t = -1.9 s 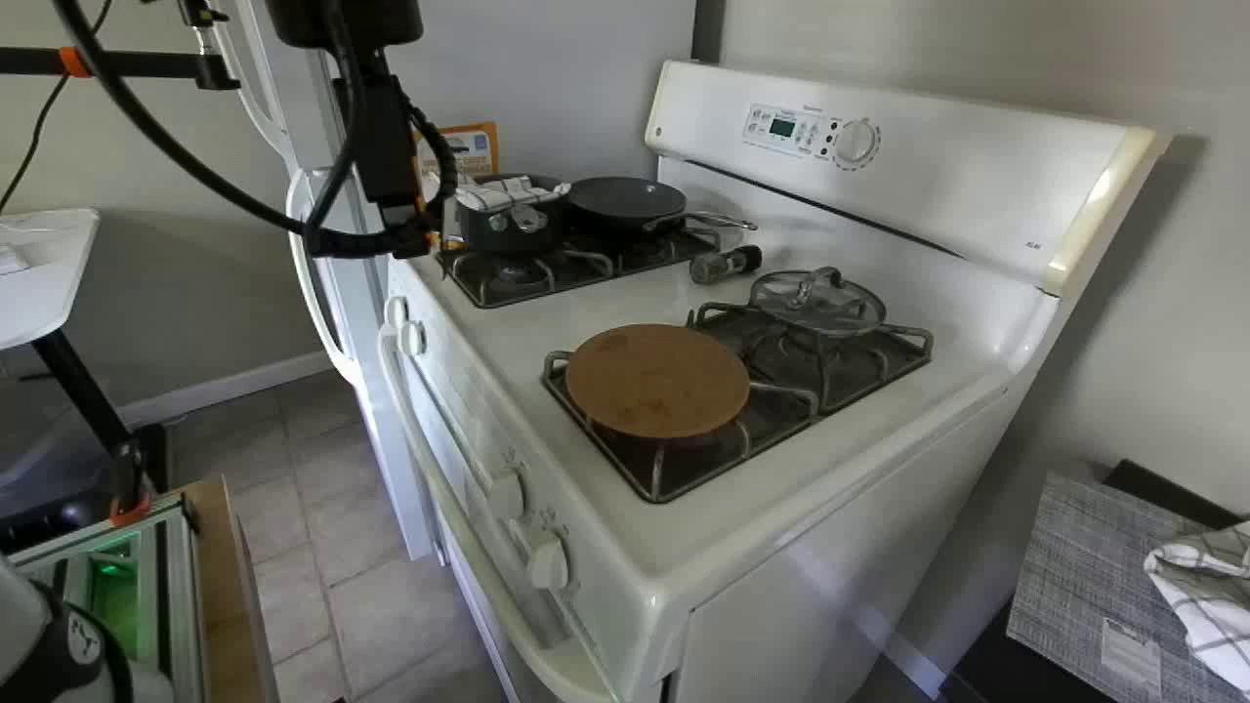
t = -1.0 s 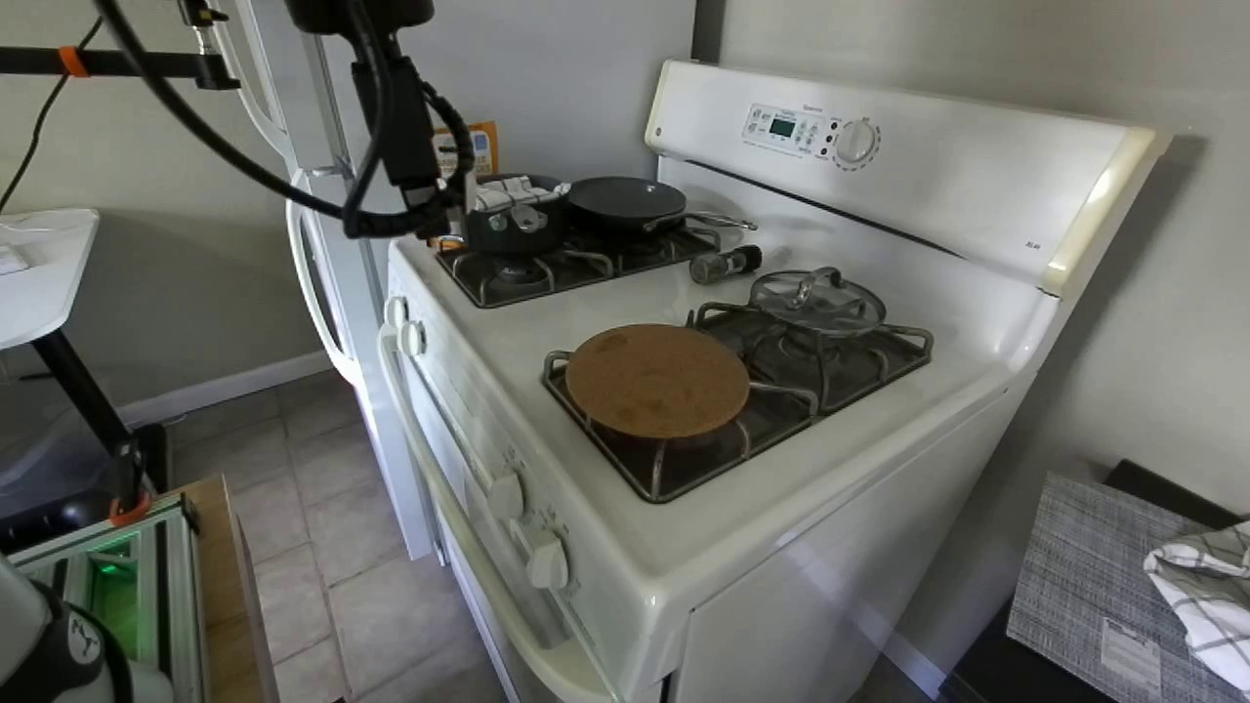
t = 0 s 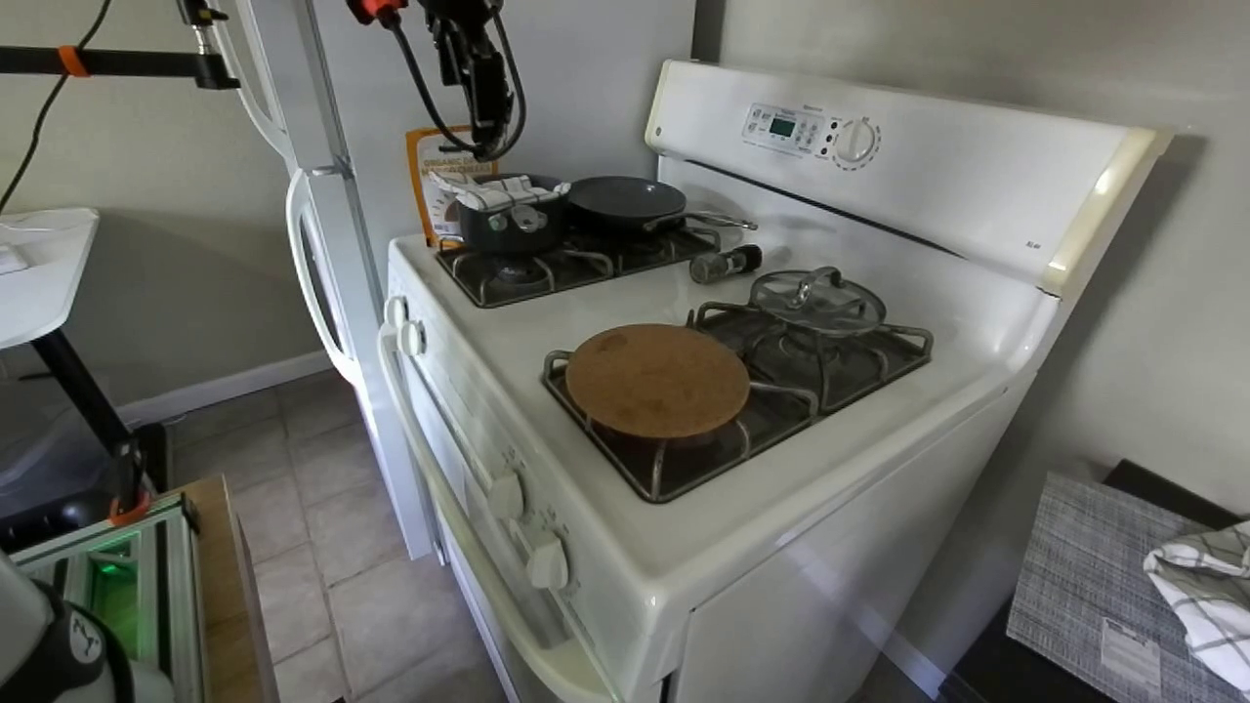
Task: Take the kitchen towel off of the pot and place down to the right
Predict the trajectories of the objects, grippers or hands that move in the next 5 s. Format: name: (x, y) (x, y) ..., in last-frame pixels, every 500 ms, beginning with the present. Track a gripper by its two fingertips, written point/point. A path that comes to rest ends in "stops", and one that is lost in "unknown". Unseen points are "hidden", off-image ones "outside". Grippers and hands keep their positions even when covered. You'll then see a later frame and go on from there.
white checkered kitchen towel: (504, 191) (504, 191) (504, 191) (504, 191) (504, 191) (504, 191) (504, 191) (504, 191) (504, 184) (519, 156) (570, 120)
gripper: (483, 141)/(455, 89) (456, 149)/(439, 96) (457, 173)/(465, 121) (458, 217)/(475, 165) (478, 228)/(487, 176) (479, 225)/(486, 174) (484, 228)/(490, 181) (491, 215)/(493, 199) (494, 198)/(494, 194) (521, 135)/(521, 132) (564, 52)/(563, 48)

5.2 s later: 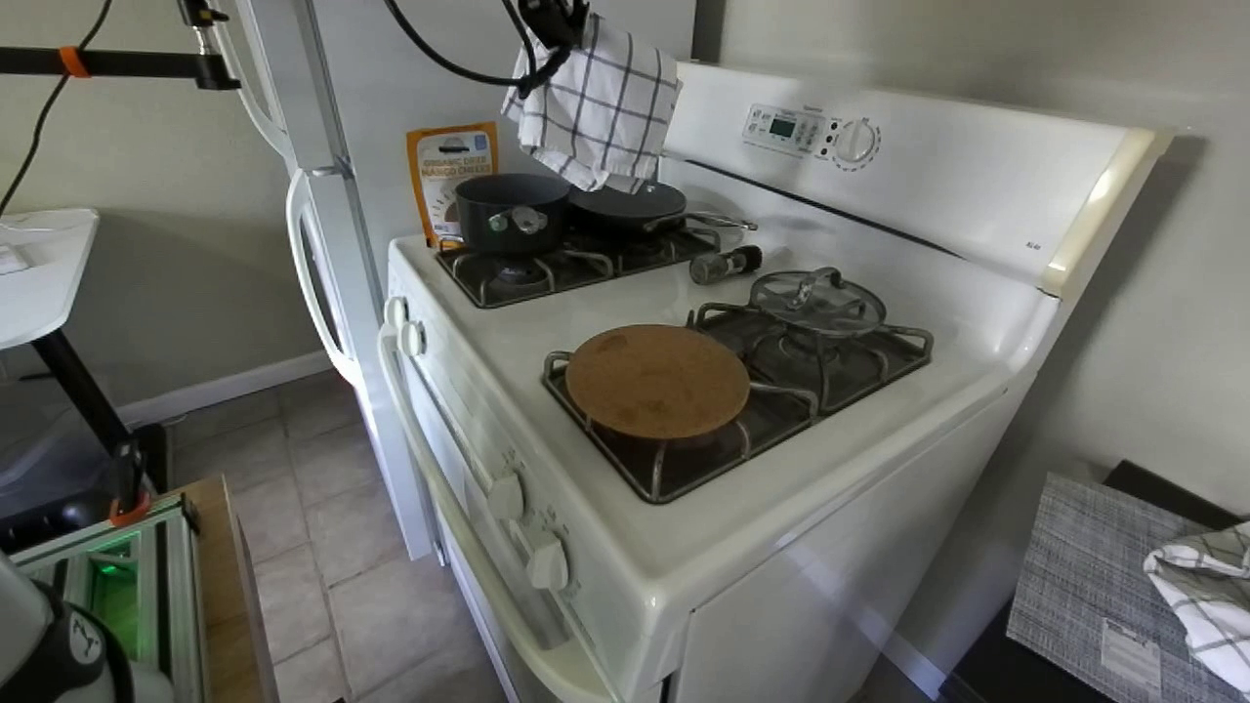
white checkered kitchen towel: (594, 105) (605, 123) (617, 162) (629, 206) (636, 252) (648, 280) (659, 309) (667, 341) (671, 363) (673, 376) (672, 392)
round cork trivet: (656, 381) (656, 381) (656, 381) (656, 381) (657, 381) (660, 385) (663, 389) (665, 394) (669, 409) (673, 426) (674, 430)
gripper: (574, 49)/(573, 44) (580, 60)/(579, 55) (605, 120)/(605, 115) (622, 163)/(622, 157) (620, 200)/(620, 195) (618, 246)/(619, 241) (650, 286)/(652, 280) (641, 352)/(644, 346) (635, 401)/(638, 396) (627, 404)/(651, 374) (576, 375)/(640, 319)

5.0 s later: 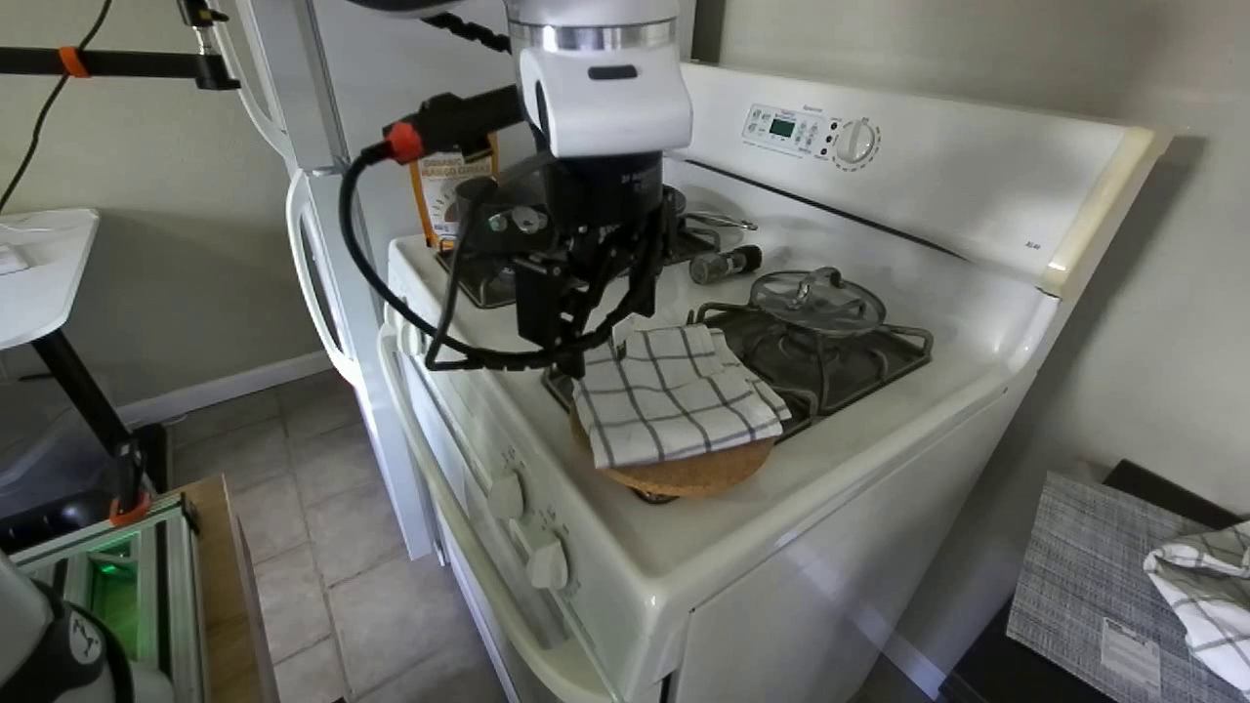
white checkered kitchen towel: (672, 392) (672, 392) (672, 392) (672, 392) hidden (672, 392) (672, 392) (672, 392) (672, 392) (669, 381) (665, 365)
round cork trivet: (674, 430) (674, 430) (674, 430) (674, 430) hidden (674, 430) (674, 430) (674, 430) (674, 430) (670, 416) (665, 395)
gripper: (576, 375)/(640, 319) (556, 332)/(631, 281) (585, 363)/(643, 286) (552, 470)/(618, 383) (608, 638)/(675, 515) (690, 620)/(714, 499) (684, 620)/(700, 506) (712, 620)/(720, 504) (714, 644)/(714, 525) (697, 607)/(697, 502) (694, 561)/(694, 468)

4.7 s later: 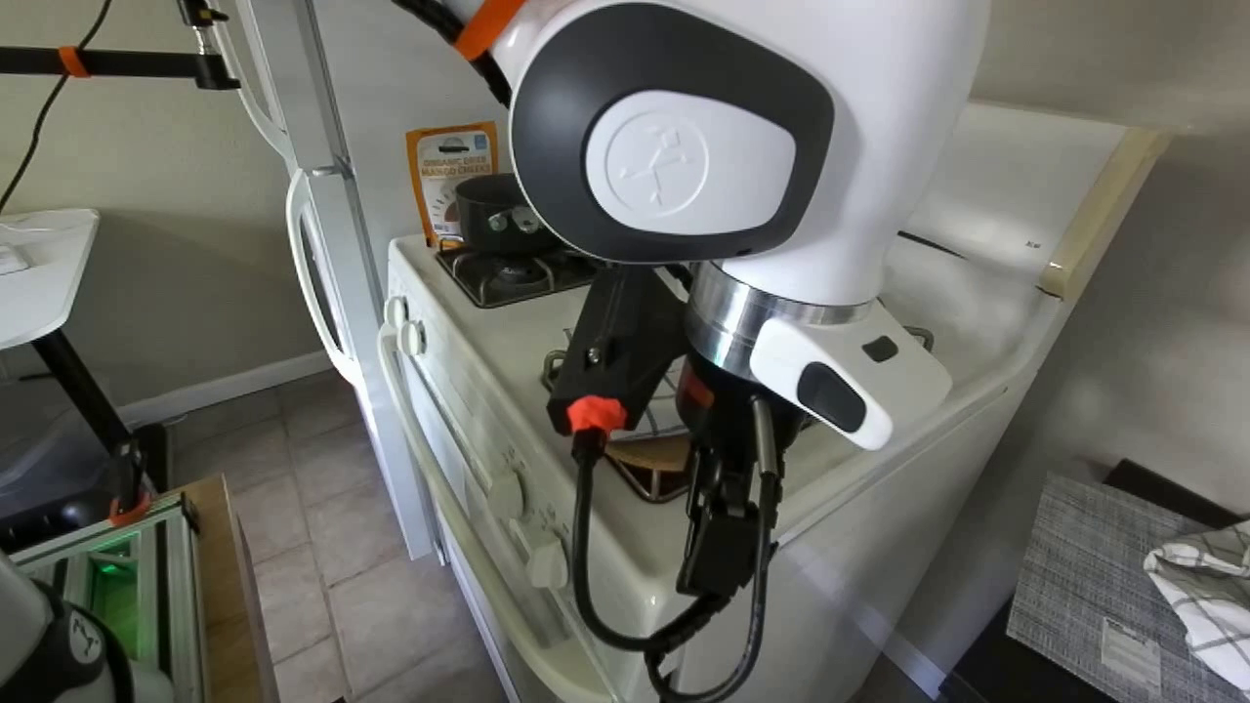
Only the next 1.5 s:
round cork trivet: (668, 408) (664, 388) stops
gripper: (694, 590)/(695, 490) (696, 548)/(696, 458) (702, 538)/(700, 450) (771, 486)/(766, 383)

